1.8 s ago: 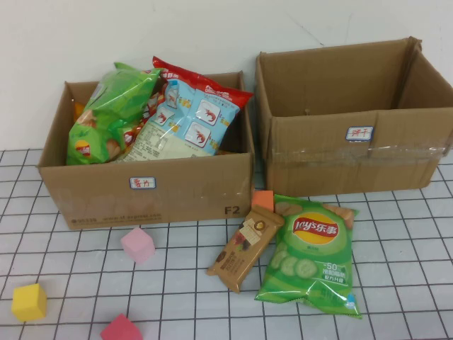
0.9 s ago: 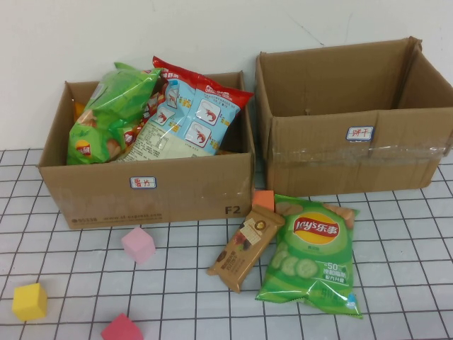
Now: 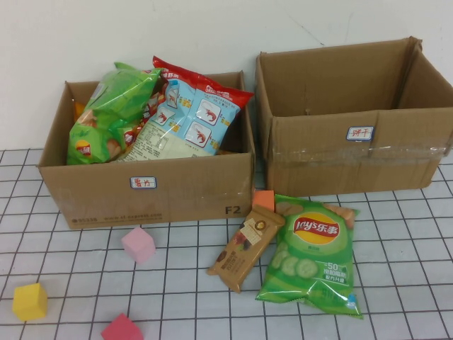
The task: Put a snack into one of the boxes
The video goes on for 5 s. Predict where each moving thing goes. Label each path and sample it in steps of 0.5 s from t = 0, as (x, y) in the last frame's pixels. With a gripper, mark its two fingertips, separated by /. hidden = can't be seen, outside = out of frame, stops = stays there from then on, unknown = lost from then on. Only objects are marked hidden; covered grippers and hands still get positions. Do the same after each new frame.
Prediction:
green Lay's cucumber chips bag: (311, 255) (311, 255) (311, 255) (311, 255) (311, 255) (309, 254) (303, 252) (275, 195) (221, 80) (196, 39) (203, 62)
brown biscuit packet: (246, 248) (246, 248) (246, 248) (246, 248) (246, 248) (244, 249) (241, 253) stops
taped cardboard box: (351, 118) (351, 118) (351, 118) (351, 118) (351, 118) (351, 118) (351, 118) (351, 118) (351, 118) (354, 119) (360, 120)
robot's left gripper: outside outside outside (56, 245)/(56, 245) (63, 256)/(64, 256) (64, 256)/(64, 256) (69, 265)/(69, 265) (67, 261)/(67, 261) (67, 262)/(67, 262) (69, 266)/(69, 266) (75, 276)/(75, 276)
robot's right gripper: outside outside outside (430, 259)/(431, 259) (345, 258)/(368, 269) (321, 257)/(338, 271) (312, 268)/(315, 272) (300, 234)/(301, 236) (222, 68)/(226, 67) (181, 69)/(190, 74) (182, 86)/(192, 97)

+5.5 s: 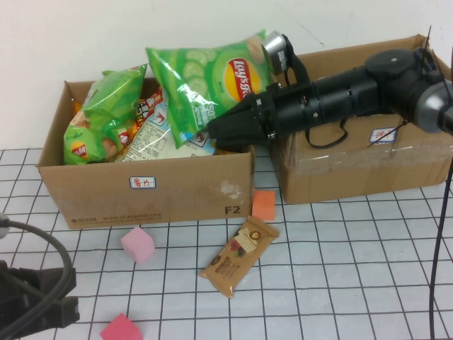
green Lay's cucumber chips bag: (211, 85) (216, 84) (216, 84) (216, 84) (212, 84) (189, 111) (160, 144) stops
cardboard box marked F2: (150, 151) (150, 151) (150, 151) (150, 151) (149, 151) (130, 152) (106, 154) stops
taped cardboard box: (367, 120) (367, 120) (367, 120) (367, 120) (360, 119) (335, 120) (306, 122) stops
blue and red shrimp snack bag: (183, 127) (183, 124) (183, 124) (183, 124) (181, 124) (159, 124) (133, 124) stops
robot's left gripper: (75, 276)/(75, 276) (72, 270)/(72, 270) (73, 272)/(73, 272) (72, 270)/(72, 270) (73, 264)/(73, 264) (73, 264)/(73, 264) (74, 265)/(74, 265) (71, 239)/(71, 239) (76, 245)/(76, 245) (44, 242)/(44, 242) (4, 268)/(4, 268)
robot's right gripper: (211, 132)/(217, 139) (199, 116)/(200, 118) (250, 75)/(251, 75) outside outside (401, 133)/(401, 133) (445, 70)/(445, 70) (378, 46)/(378, 46) (301, 205)/(301, 205) (283, 201)/(283, 201) (274, 221)/(286, 203)

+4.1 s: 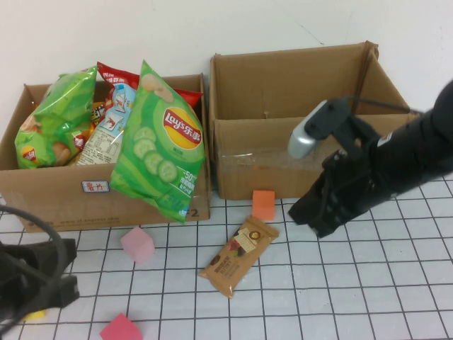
green Lay's cucumber chips bag: (160, 144) (160, 144) (160, 144) (158, 143) (153, 143) (147, 142) (149, 127) (151, 111) (154, 99) (143, 95) (151, 119)
robot's left gripper: (76, 246)/(76, 246) (35, 249)/(35, 249) (4, 270)/(4, 270) (6, 272)/(6, 272) (6, 272)/(6, 272) (7, 274)/(7, 274) (7, 274)/(7, 274) (7, 274)/(7, 274) (6, 274)/(6, 274) (6, 274)/(6, 274) (11, 284)/(11, 284)
robot's right gripper: (291, 215)/(291, 215) (282, 201)/(282, 201) (262, 219)/(275, 203) (204, 172)/(224, 175) (176, 169)/(195, 174) (177, 169)/(181, 171) (174, 138)/(174, 138) (174, 63)/(174, 63) (163, 104)/(178, 105) (151, 70)/(173, 69) (160, 119)/(174, 111)

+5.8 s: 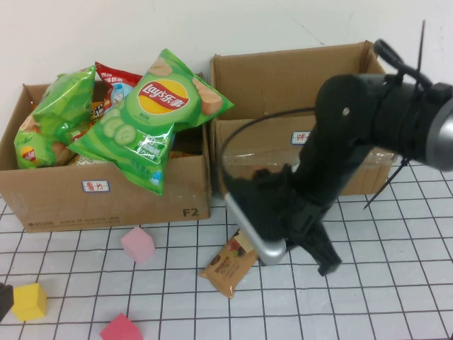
brown biscuit packet: (239, 256) (239, 256) (239, 256) (246, 259) (287, 274) (288, 274) (289, 276) (288, 284) (282, 174) (304, 79) hidden
robot's left gripper: (9, 292)/(9, 292) (12, 311)/(12, 311) (14, 315)/(14, 315) (15, 320)/(15, 320) (15, 320)/(15, 320) (15, 320)/(15, 320) (15, 321)/(16, 321) (15, 321)/(16, 321) (15, 319)/(15, 319) (14, 316)/(14, 316) outside
robot's right gripper: (263, 259)/(263, 259) (247, 270)/(232, 242) (231, 261)/(222, 232) (207, 270)/(205, 253) (251, 272)/(251, 270) (283, 285)/(278, 255) (281, 306)/(264, 273) (274, 307)/(261, 281) (254, 152)/(247, 117) (271, 65)/(296, 41) (330, 48)/(333, 45)

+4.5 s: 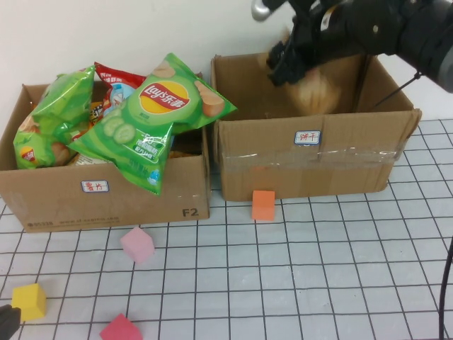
robot's left gripper: (14, 316)/(14, 316) outside outside outside outside outside outside outside outside stops
robot's right gripper: (271, 65)/(296, 41) (330, 48)/(333, 45) (409, 70)/(409, 70) outside outside outside outside outside outside outside outside

